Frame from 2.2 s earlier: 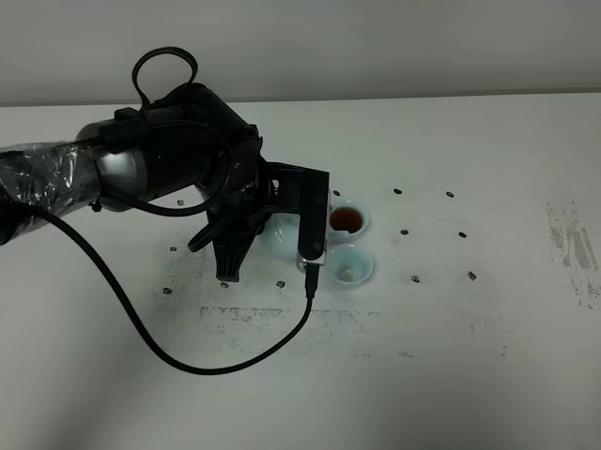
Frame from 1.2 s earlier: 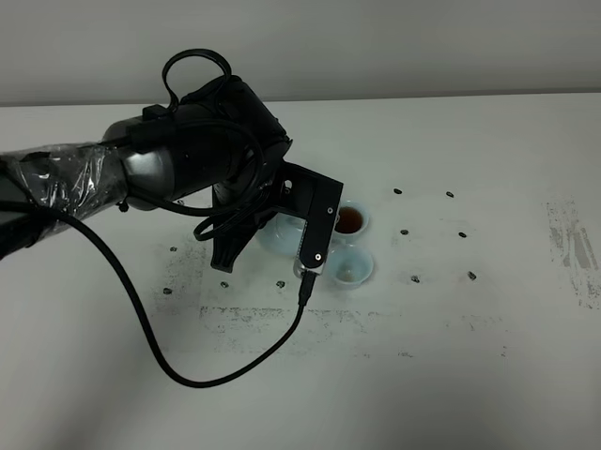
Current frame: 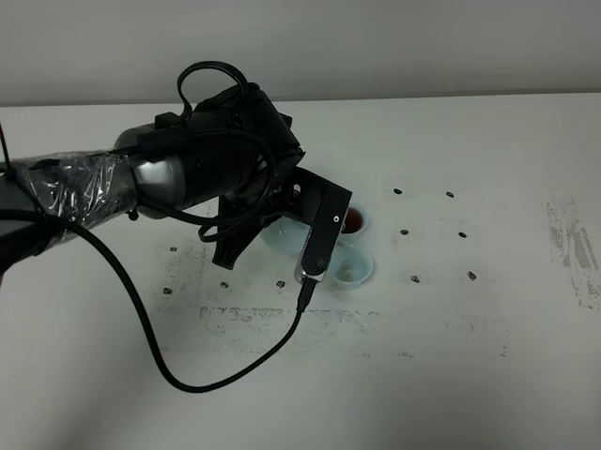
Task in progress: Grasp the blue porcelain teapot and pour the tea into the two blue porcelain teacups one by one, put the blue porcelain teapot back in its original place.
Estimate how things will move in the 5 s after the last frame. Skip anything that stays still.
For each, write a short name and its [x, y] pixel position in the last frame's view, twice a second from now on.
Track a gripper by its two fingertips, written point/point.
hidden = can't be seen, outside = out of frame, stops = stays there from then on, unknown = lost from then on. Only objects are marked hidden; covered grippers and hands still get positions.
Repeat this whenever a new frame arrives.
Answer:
pale blue porcelain teapot: [290, 228] [290, 225] [290, 222] [290, 220] [291, 218] [291, 216] [291, 214] [292, 213] [294, 212] stops
black robot gripper: [262, 204]/[255, 214] [264, 199]/[257, 208] [265, 194]/[258, 203] [267, 190]/[259, 198] [268, 187]/[261, 195] [269, 185]/[262, 193] [271, 182]/[263, 190] [273, 180]/[265, 188] [275, 179]/[266, 186] stops

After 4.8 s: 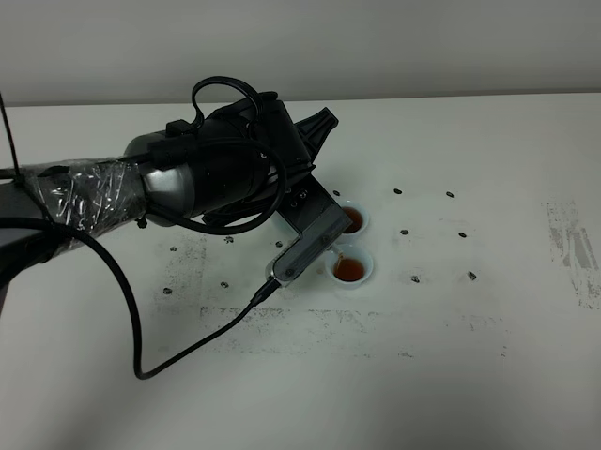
pale blue porcelain teapot: [296, 210] [297, 209] [298, 208] [298, 208] [298, 208] [298, 208] [298, 207] [299, 208] [307, 211] [321, 190] [305, 186]
black robot gripper: [278, 177]/[269, 184] [279, 176]/[270, 183] [280, 175]/[271, 181] [281, 175]/[271, 181] [281, 175]/[271, 181] [281, 175]/[272, 181] [282, 175]/[272, 180] [282, 175]/[272, 182] [282, 183]/[275, 191] [286, 186]/[287, 196] [272, 195]/[277, 203]

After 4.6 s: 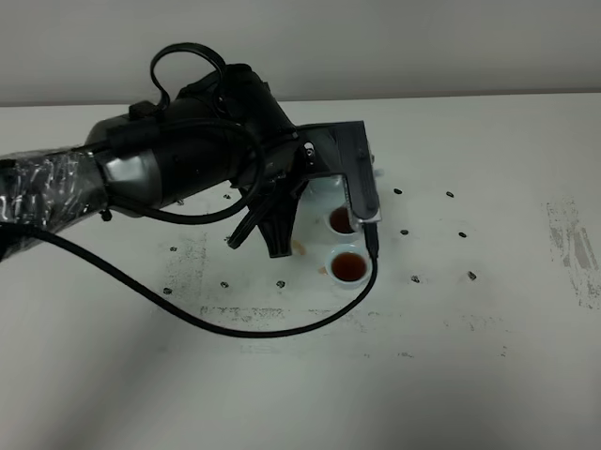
pale blue porcelain teapot: [324, 184] [301, 187] [276, 200] [261, 220] [270, 205] [267, 217] [271, 223] stops
black robot gripper: [287, 186]/[289, 196] [268, 197]/[274, 205] [247, 216]/[256, 223] [235, 239]/[244, 245] [245, 225]/[253, 232] [242, 237]/[250, 244] [246, 243]/[255, 249] [243, 242]/[256, 250] [241, 241]/[258, 252] [218, 237]/[249, 259] [173, 196]/[204, 226]

